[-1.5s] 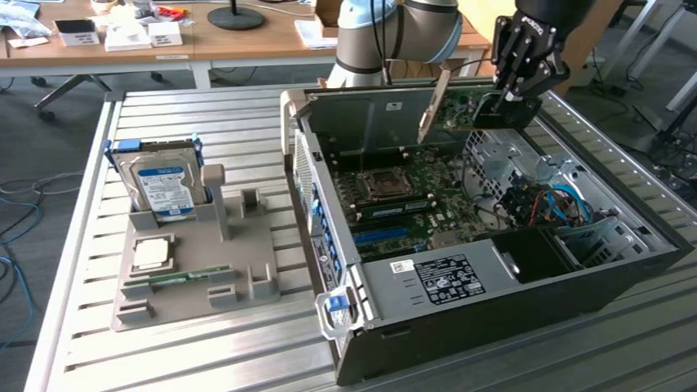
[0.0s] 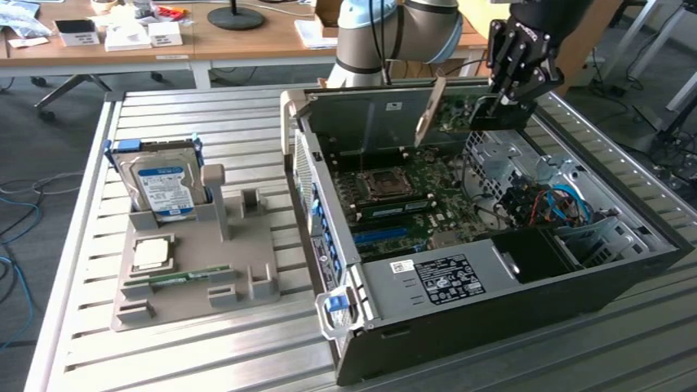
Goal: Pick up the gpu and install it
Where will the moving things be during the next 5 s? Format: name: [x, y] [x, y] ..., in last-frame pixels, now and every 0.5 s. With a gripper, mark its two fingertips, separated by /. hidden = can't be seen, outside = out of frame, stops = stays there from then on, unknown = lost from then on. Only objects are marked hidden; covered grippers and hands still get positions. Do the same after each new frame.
graphics card: [475, 110] [472, 114] [469, 118] [466, 122] [464, 122] [461, 122] [453, 124] [449, 126] [446, 128] [444, 130] [441, 133]
gripper: [492, 102]/[498, 111] [489, 107]/[495, 115] [488, 113]/[493, 122] [485, 117]/[491, 125] [485, 117]/[490, 125] [480, 117]/[485, 126] [472, 118]/[477, 127] [467, 119]/[472, 128] [463, 123]/[468, 132] [463, 124]/[468, 133] [460, 129]/[465, 138]

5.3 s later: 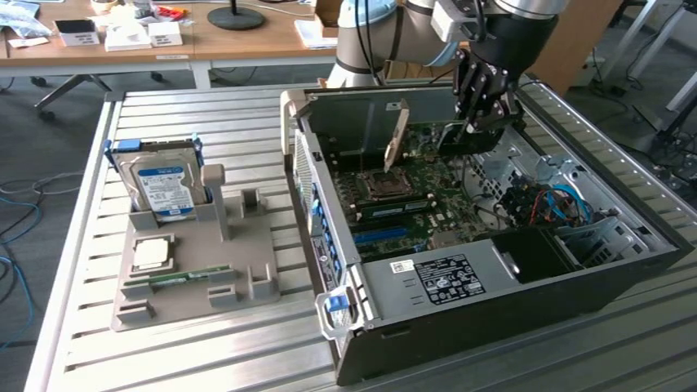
graphics card: [440, 135] [438, 137] [437, 138] [435, 141] [435, 142] [435, 143] [433, 145] [433, 145] [431, 148] [429, 151] [428, 153]
gripper: [460, 129]/[465, 138] [459, 130]/[464, 138] [456, 131]/[461, 140] [455, 134]/[460, 143] [455, 135]/[460, 143] [455, 136]/[460, 145] [455, 139]/[459, 148] [455, 139]/[459, 148] [453, 140]/[457, 149] [451, 143]/[455, 152] [449, 146]/[454, 154]

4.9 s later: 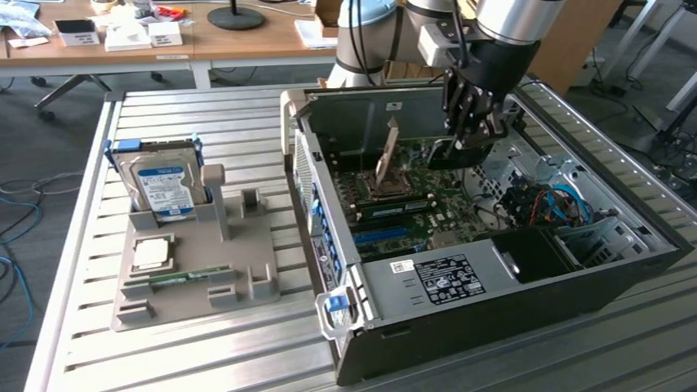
graphics card: [428, 152] [426, 156] [426, 158] [426, 159] [426, 162] [425, 164] [423, 166] [423, 168] stops
gripper: [450, 145]/[454, 154] [448, 149]/[453, 158] [447, 151]/[452, 160] [447, 153]/[452, 162] [448, 155]/[453, 163] [448, 157]/[452, 166] [446, 160]/[450, 169] [445, 162]/[449, 171] stops

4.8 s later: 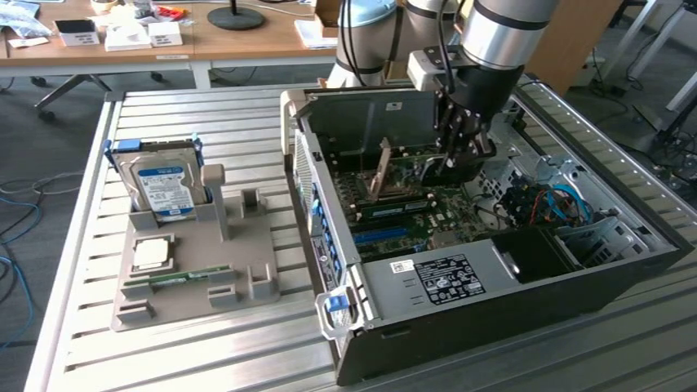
graphics card: [419, 169] [417, 171] [415, 175] [413, 179] [412, 181] [410, 182] [409, 184] [407, 187] stops
gripper: [442, 163]/[447, 171] [439, 164]/[444, 172] [439, 166]/[443, 175] [437, 171]/[441, 180] [436, 173]/[440, 182] [436, 174]/[440, 183] [434, 175]/[438, 184] [431, 178]/[435, 186] [430, 180]/[434, 189] stops

